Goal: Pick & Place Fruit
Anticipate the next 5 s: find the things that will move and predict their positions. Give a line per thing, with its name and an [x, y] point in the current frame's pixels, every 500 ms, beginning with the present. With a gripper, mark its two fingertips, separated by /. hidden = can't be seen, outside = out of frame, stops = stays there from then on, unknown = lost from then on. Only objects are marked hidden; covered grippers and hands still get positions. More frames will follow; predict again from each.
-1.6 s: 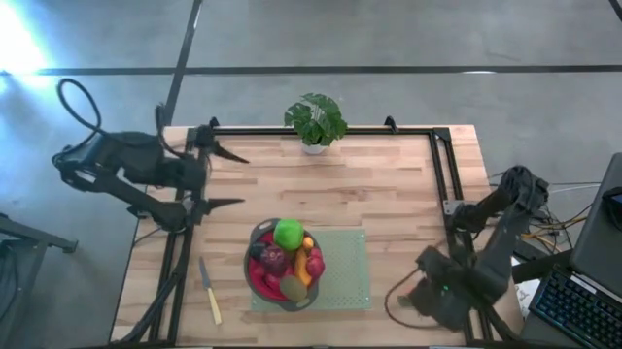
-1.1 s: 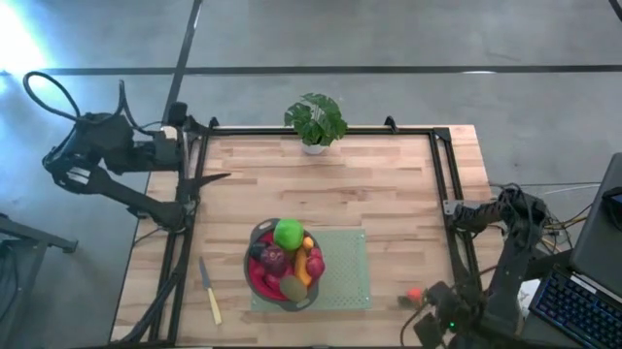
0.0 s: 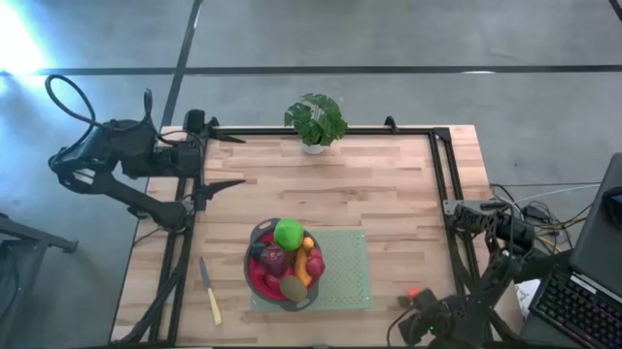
small orange fruit with leaves: [413, 295] [409, 290] [405, 285] [403, 271] [400, 250] [378, 235] [351, 222] [342, 222] [339, 222] [338, 224] [337, 227]
robot's left gripper: [247, 142]/[248, 180] [248, 142]/[248, 180] [248, 143]/[249, 180] [251, 145]/[252, 182] [258, 151]/[258, 187] [278, 161]/[277, 196] [311, 184]/[305, 218] [341, 206]/[331, 239] [349, 215]/[337, 247] [351, 214]/[341, 244] [349, 218]/[342, 240]
robot's right gripper: [415, 316]/[424, 311] [415, 312]/[420, 310] [414, 308]/[414, 308] [412, 287]/[412, 287] [410, 264]/[410, 264] [390, 240]/[391, 240] [363, 225]/[363, 225] [352, 225]/[352, 225] stops

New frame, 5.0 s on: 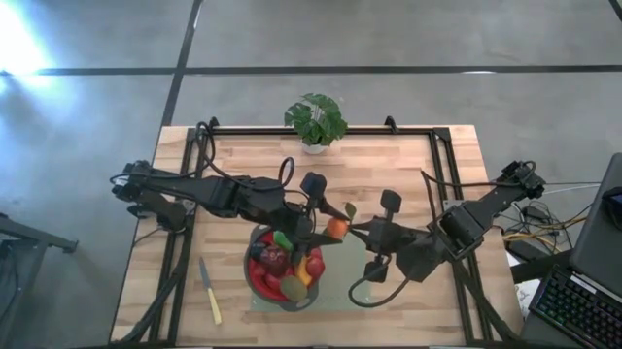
small orange fruit with leaves: [337, 227] [329, 222] [321, 217] [286, 231] [286, 255] [291, 264] [293, 264] [295, 264] [296, 262] [296, 259] [296, 256]
robot's left gripper: [349, 218]/[342, 240] [348, 221]/[342, 239] [339, 214]/[334, 231] [294, 221]/[288, 240] [295, 254]/[287, 272] [307, 264]/[299, 281] [305, 263]/[298, 280] [305, 263]/[296, 279] [306, 256]/[296, 275] [305, 249]/[294, 271] [274, 184]/[274, 209]
robot's right gripper: [348, 227]/[348, 227] [348, 227]/[348, 226] [357, 231]/[362, 215] [395, 210]/[408, 192] [400, 198]/[412, 184] [400, 200]/[411, 187] [399, 201]/[411, 187] [399, 202]/[411, 186] [400, 202]/[410, 189] [400, 201]/[410, 190] [402, 191]/[406, 186]

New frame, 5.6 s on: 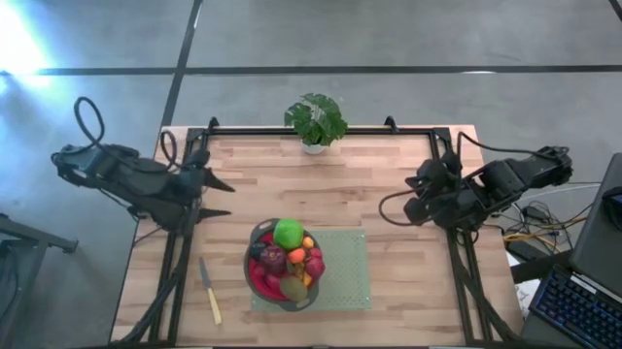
knife with pale yellow handle: [210, 291] [210, 291] [210, 291] [210, 291] [210, 291] [210, 291] [210, 291] [210, 291] [210, 290] [208, 284] [213, 260]
robot's left gripper: [238, 190]/[235, 212] [216, 213]/[211, 232] [208, 242]/[204, 257] [206, 261]/[198, 275] [211, 276]/[200, 286] [215, 297]/[203, 307] [220, 302]/[208, 311] [218, 302]/[208, 310] [215, 294]/[207, 299] [210, 287]/[207, 289] [220, 273]/[217, 275]

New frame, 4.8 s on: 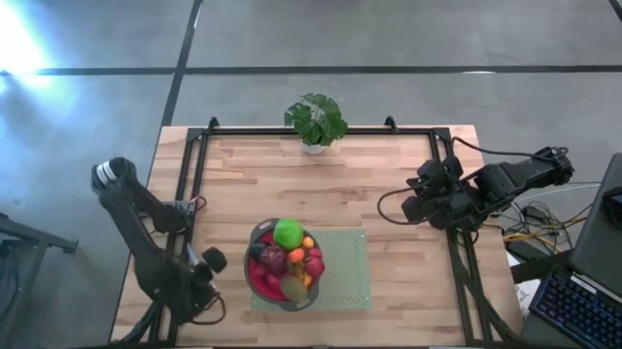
knife with pale yellow handle: [204, 274] [227, 239] [250, 204] [273, 169] [317, 174] [340, 180] [347, 182] [347, 182] [347, 182] [352, 180] [355, 176]
robot's left gripper: [210, 277]/[208, 279] [230, 255]/[228, 257] [232, 196]/[232, 196] [274, 170]/[274, 171] [320, 170]/[319, 169] [343, 185]/[342, 183] [349, 186]/[349, 184] [351, 188]/[350, 186] [351, 189]/[350, 187] [350, 194]/[349, 190] [309, 178]/[310, 187]
robot's right gripper: [408, 181]/[408, 181] [408, 186]/[408, 186] [392, 196]/[392, 196] [371, 219]/[371, 219] [367, 222]/[367, 222] [364, 211]/[363, 203] [358, 208]/[357, 195] [346, 208]/[346, 198] [347, 207]/[346, 204] [349, 206]/[349, 202] [358, 205]/[359, 202]

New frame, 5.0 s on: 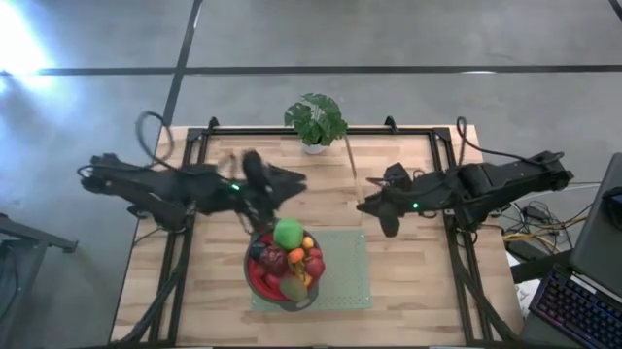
knife with pale yellow handle: [355, 176] [349, 204] [346, 229] [344, 254] [342, 268] [339, 272] [337, 277] stops
robot's left gripper: [309, 178]/[310, 187] [257, 156]/[259, 170] [244, 153]/[246, 167] [244, 154]/[246, 168] [244, 154]/[246, 168] [246, 155]/[248, 169] [245, 157]/[247, 170] [231, 168]/[231, 168] [217, 171]/[217, 171] [233, 190]/[233, 190] [235, 191]/[235, 191]
robot's right gripper: [358, 205]/[359, 202] [352, 231]/[355, 229] [347, 261]/[350, 259] [343, 283]/[347, 282] [341, 292]/[346, 290] [342, 295]/[350, 292] [371, 253]/[377, 249] [388, 168]/[389, 168] [379, 152]/[379, 152] [388, 158]/[388, 158] [391, 165]/[391, 165]

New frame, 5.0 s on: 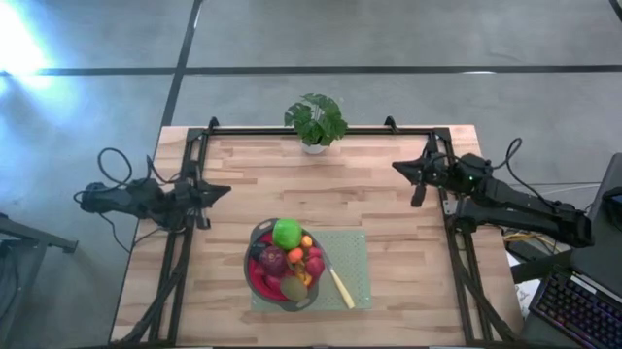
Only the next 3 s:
robot's left gripper: [235, 191]/[235, 191] [237, 195]/[237, 196] [238, 195]/[238, 196] [247, 206]/[247, 207] [248, 214]/[248, 215] stops
robot's right gripper: [391, 165]/[391, 165] [392, 185]/[392, 185] [387, 195]/[387, 195] stops

